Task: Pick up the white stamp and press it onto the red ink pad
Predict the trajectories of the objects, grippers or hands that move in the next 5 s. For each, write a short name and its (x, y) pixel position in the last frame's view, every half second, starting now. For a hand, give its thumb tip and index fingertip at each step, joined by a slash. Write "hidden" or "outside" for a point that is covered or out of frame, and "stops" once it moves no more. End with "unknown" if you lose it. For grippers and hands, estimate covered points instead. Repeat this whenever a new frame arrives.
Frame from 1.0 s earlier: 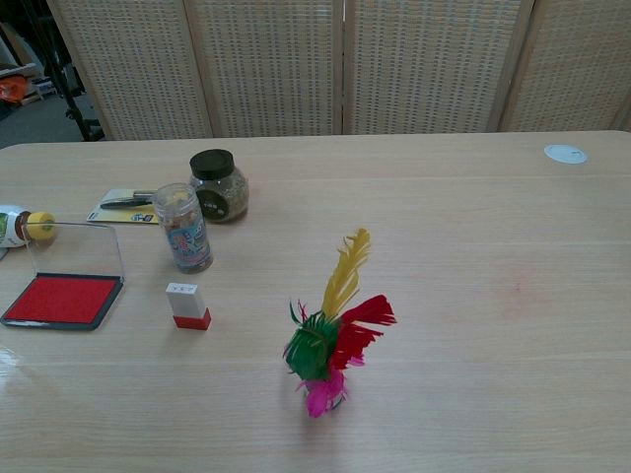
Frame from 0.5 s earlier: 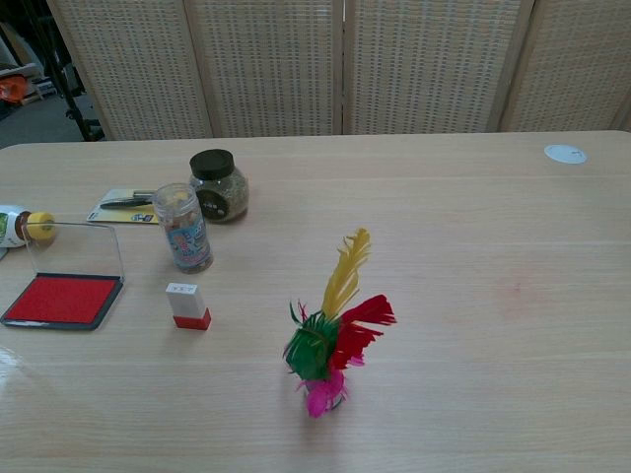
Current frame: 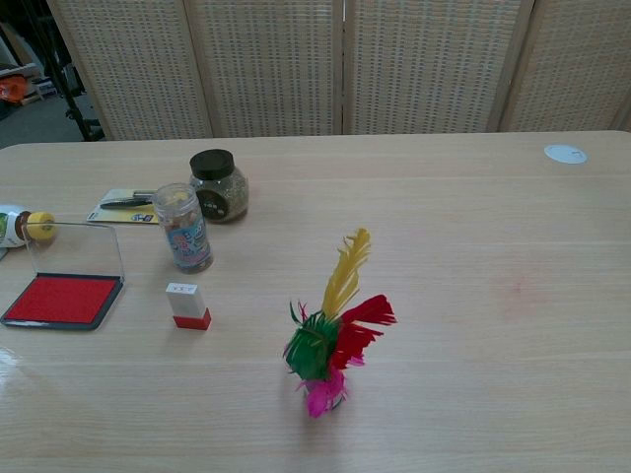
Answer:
white stamp with red base: (188, 306) (188, 306) (188, 306) (188, 306) (188, 306) (188, 306) (191, 302) (147, 280) (52, 267) (39, 274) (44, 282)
left robot hand: outside (71, 261)/(123, 174) (177, 284)/(209, 240) (194, 292)/(213, 265) (185, 298)/(203, 274) (186, 300)/(199, 282) (186, 294)/(196, 281) (139, 271)/(149, 261) (41, 256)/(52, 247) (26, 263)/(37, 254) (35, 273)/(45, 263)

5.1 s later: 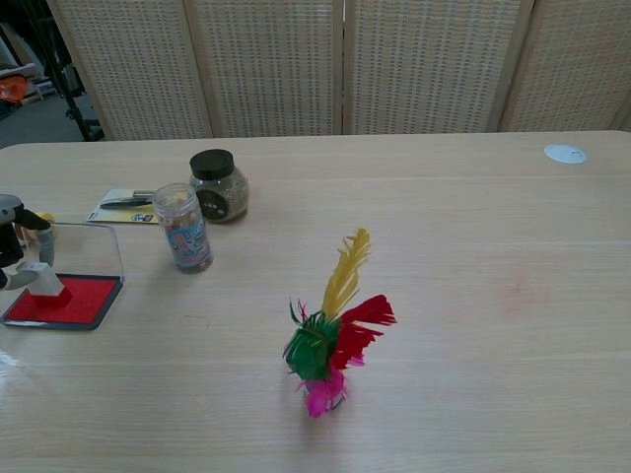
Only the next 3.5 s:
white stamp with red base: (44, 284) (45, 285) (45, 287) (48, 268) (81, 262) (119, 286) (129, 296) (131, 301)
left robot hand: (36, 275)/(46, 265) (40, 280)/(50, 270) (39, 285)/(49, 273) (36, 264)/(47, 253) (69, 258)/(82, 248) (110, 283)/(122, 271) (122, 292)/(133, 281) (124, 296)/(135, 285)

